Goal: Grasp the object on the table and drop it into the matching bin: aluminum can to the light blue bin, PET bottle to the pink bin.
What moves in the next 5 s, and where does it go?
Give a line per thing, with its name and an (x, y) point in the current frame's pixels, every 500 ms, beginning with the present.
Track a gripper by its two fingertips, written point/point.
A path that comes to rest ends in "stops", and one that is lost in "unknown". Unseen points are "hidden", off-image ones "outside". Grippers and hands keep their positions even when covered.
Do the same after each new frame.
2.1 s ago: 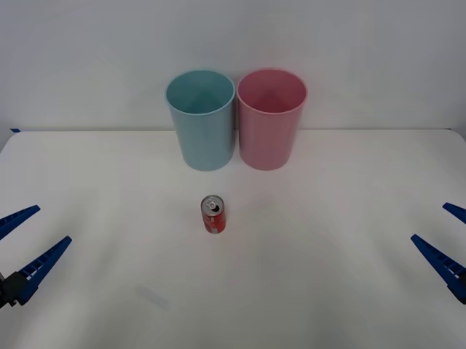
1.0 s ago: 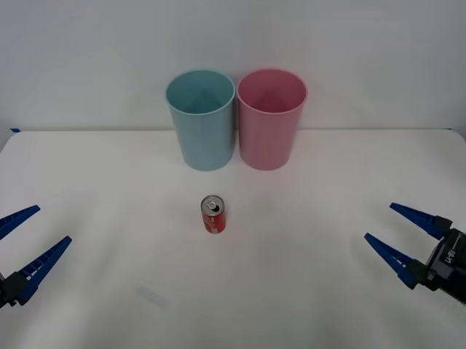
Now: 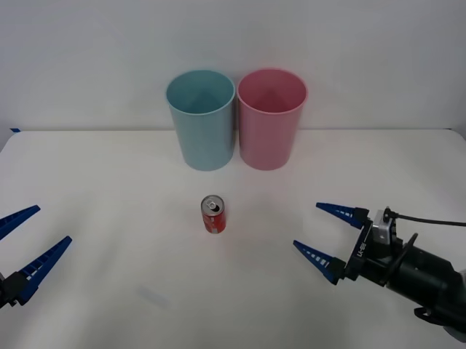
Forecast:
red aluminum soda can: (213, 214) (213, 214) (213, 214) (213, 214) (213, 214) (213, 214) (213, 216) (213, 217) (217, 216) (232, 211) (251, 193)
robot's right gripper: (297, 242)/(318, 208) (266, 235)/(287, 202) (240, 226)/(262, 195) (219, 228)/(242, 196) (201, 229)/(225, 197) (193, 228)/(218, 196) (199, 217)/(209, 204) (203, 211)/(205, 208) (208, 210)/(210, 207) (221, 206)/(223, 203) (243, 183)/(245, 181)

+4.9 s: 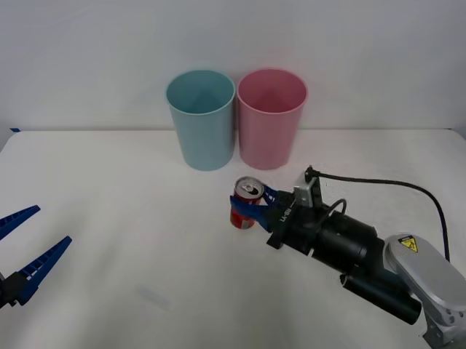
red aluminum soda can: (246, 203) (265, 167) (274, 114) (253, 74) (220, 50) (204, 42) (203, 44) hidden hidden hidden hidden
robot's right gripper: (237, 192)/(239, 189) (257, 151)/(260, 149) (267, 96)/(269, 95) (243, 56)/(246, 55) (210, 36)/(213, 35) (196, 28)/(199, 27) (192, 29)/(202, 27) (177, 33)/(217, 23) (189, 45)/(228, 32) (232, 95)/(266, 70) (310, 165)/(337, 129)

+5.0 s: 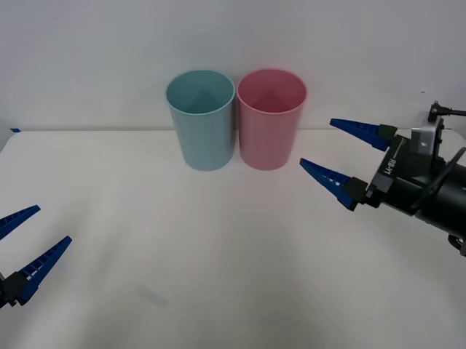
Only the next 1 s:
robot's right gripper: (310, 165)/(337, 129) (371, 222)/(396, 180) (406, 261)/(429, 218)

